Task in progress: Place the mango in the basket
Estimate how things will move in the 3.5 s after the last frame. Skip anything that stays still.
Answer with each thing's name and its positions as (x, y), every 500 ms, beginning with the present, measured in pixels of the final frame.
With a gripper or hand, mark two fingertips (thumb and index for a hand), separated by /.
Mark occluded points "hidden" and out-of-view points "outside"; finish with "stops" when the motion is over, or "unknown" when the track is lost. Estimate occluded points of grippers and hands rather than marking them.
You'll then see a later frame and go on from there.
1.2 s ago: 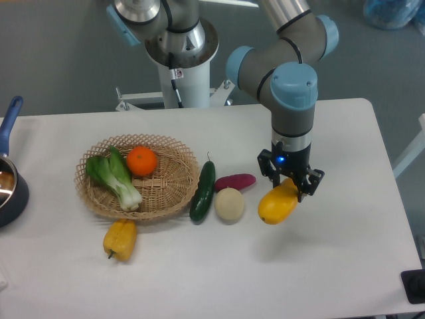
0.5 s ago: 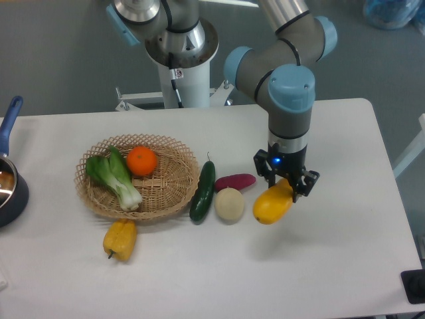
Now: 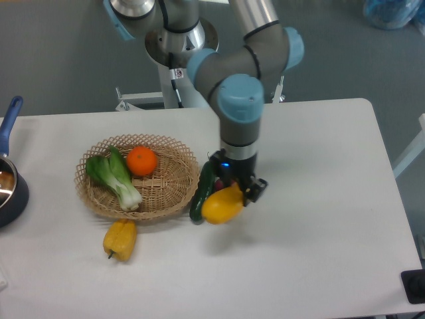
yellow mango: (223, 204) (169, 200) (133, 199) (129, 201) (152, 196) (160, 189) stops
robot gripper: (225, 188)/(246, 203) (174, 185)/(194, 202) (137, 184)/(159, 200) (116, 177)/(147, 202) (129, 174)/(160, 198) (170, 169)/(205, 192) (231, 168)/(268, 188) (266, 168)/(303, 186)
human hand: outside outside outside outside outside outside (96, 237)/(89, 222) (108, 231)/(103, 215)

